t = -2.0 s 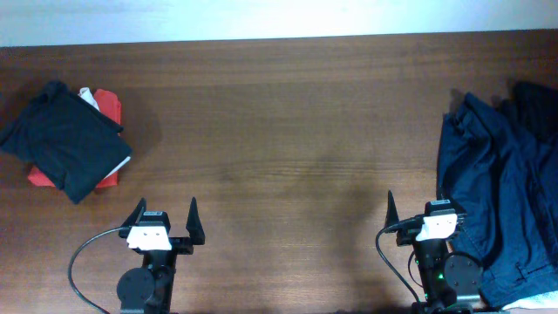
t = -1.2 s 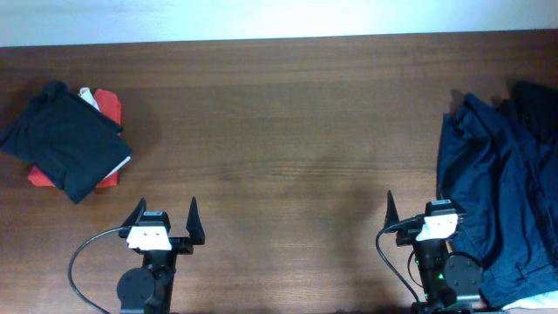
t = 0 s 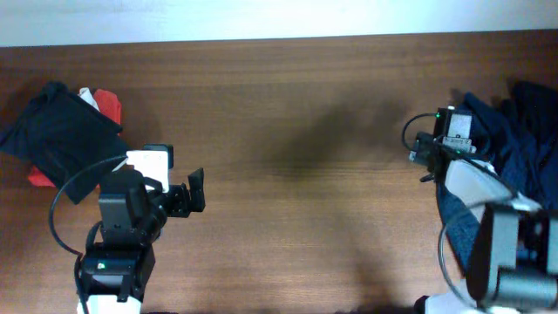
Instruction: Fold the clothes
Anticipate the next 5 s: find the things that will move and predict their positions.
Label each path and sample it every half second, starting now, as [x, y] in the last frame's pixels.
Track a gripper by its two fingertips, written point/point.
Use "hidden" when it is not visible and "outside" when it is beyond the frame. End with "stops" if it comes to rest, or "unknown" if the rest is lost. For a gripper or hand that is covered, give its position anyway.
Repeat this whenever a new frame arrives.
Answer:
navy blue shorts: [504, 196] [494, 166] [425, 148] [325, 148] [295, 159] [234, 186] [228, 191] [235, 191] [242, 190] [257, 170] [268, 155]
robot's left gripper: [154, 170]/[200, 171] [154, 170]/[200, 171] [154, 170]/[200, 171] [163, 169]/[208, 172] [246, 225]/[264, 214] [124, 203]/[124, 203] [119, 198]/[119, 197] [141, 184]/[141, 184] [137, 186]/[137, 186] [138, 180]/[138, 180] [153, 101]/[170, 96]
robot's right gripper: [425, 147]/[456, 156] [457, 136]/[457, 136] [409, 31]/[409, 31] [354, 106]/[399, 106] [409, 121]/[457, 129] [383, 129]/[424, 136] [352, 157]/[355, 157] [405, 188]/[422, 189] [259, 90]/[288, 84] [275, 99]/[276, 99] [393, 118]/[415, 119]

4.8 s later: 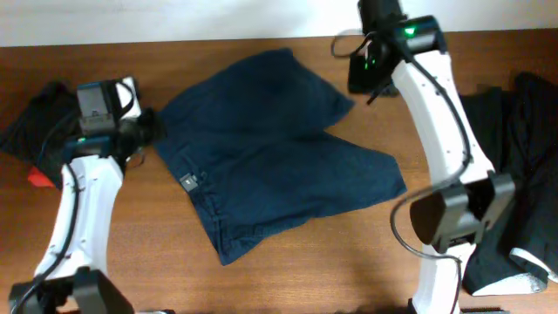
navy blue shorts: [269, 155] [267, 154] [257, 155] [241, 159] [241, 156] [245, 148] [269, 158] [275, 164] [263, 166] [280, 174] [289, 178]
robot's left gripper: [151, 125]/[161, 121] [190, 177]/[209, 169] [229, 237]/[229, 237] [160, 246]/[182, 227] [177, 252]/[187, 239] [187, 209]/[187, 209] [200, 206]/[200, 206] [189, 190]/[190, 188] [162, 205]/[174, 167] [171, 206]/[196, 175] [170, 206]/[195, 175]
robot's right gripper: [359, 87]/[379, 89] [398, 129]/[427, 137] [405, 157]/[433, 167] [358, 219]/[382, 231] [336, 241]/[358, 256] [380, 189]/[380, 190] [426, 129]/[426, 129] [353, 106]/[354, 106] [340, 121]/[360, 121] [378, 191]/[391, 192] [368, 157]/[381, 160]

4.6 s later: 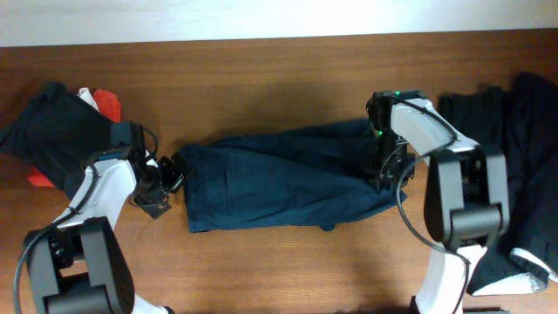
navy blue shorts: [289, 178] [289, 178] [289, 178] [293, 180] [278, 190] [283, 197] [300, 203] [299, 210] [299, 217] [298, 223] [299, 227]
robot's left gripper: [171, 204]/[196, 173] [170, 206]/[195, 175] [167, 197]/[197, 173] [216, 190]/[216, 190] [204, 157]/[204, 157] [220, 148]/[220, 148] [301, 177]/[301, 177] [269, 141]/[297, 138] [262, 149]/[287, 150] [230, 201]/[258, 203] [262, 157]/[293, 168]
robot's right gripper: [378, 189]/[392, 191] [369, 157]/[370, 157] [373, 121]/[389, 128] [362, 156]/[377, 159] [278, 197]/[278, 197] [330, 188]/[331, 188] [358, 210]/[359, 210] [391, 192]/[393, 193] [316, 234]/[320, 233] [335, 194]/[348, 195] [339, 192]/[354, 192]

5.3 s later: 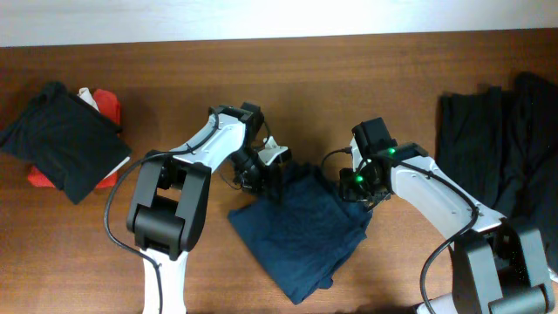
navy blue shorts: [299, 229] [214, 146] [70, 98] [70, 116] [67, 122] stops
robot's left gripper: [273, 198]/[284, 201] [183, 93]/[184, 93] [32, 95]/[33, 95] outside/[18, 105] [166, 132]/[207, 124] [147, 166]/[197, 166] [145, 214]/[196, 217] [146, 215]/[196, 218] [146, 215]/[196, 218] [146, 215]/[196, 218] [146, 207]/[194, 208]
robot's right gripper: [340, 194]/[355, 194] [384, 178]/[400, 181] [385, 180]/[401, 184] [383, 181]/[403, 185] [373, 202]/[415, 208] [406, 193]/[458, 195] [412, 214]/[464, 221] [392, 196]/[440, 191] [381, 195]/[427, 186] stops

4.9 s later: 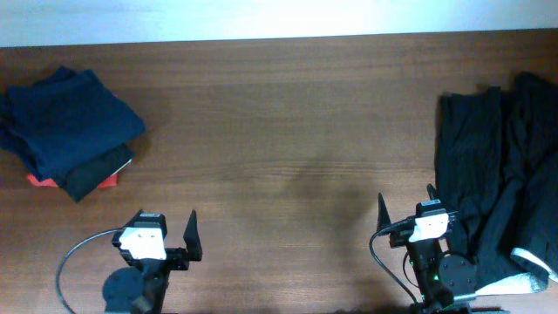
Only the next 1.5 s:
robot's left gripper: [144, 212]/[193, 213] [149, 199]/[196, 199] stops

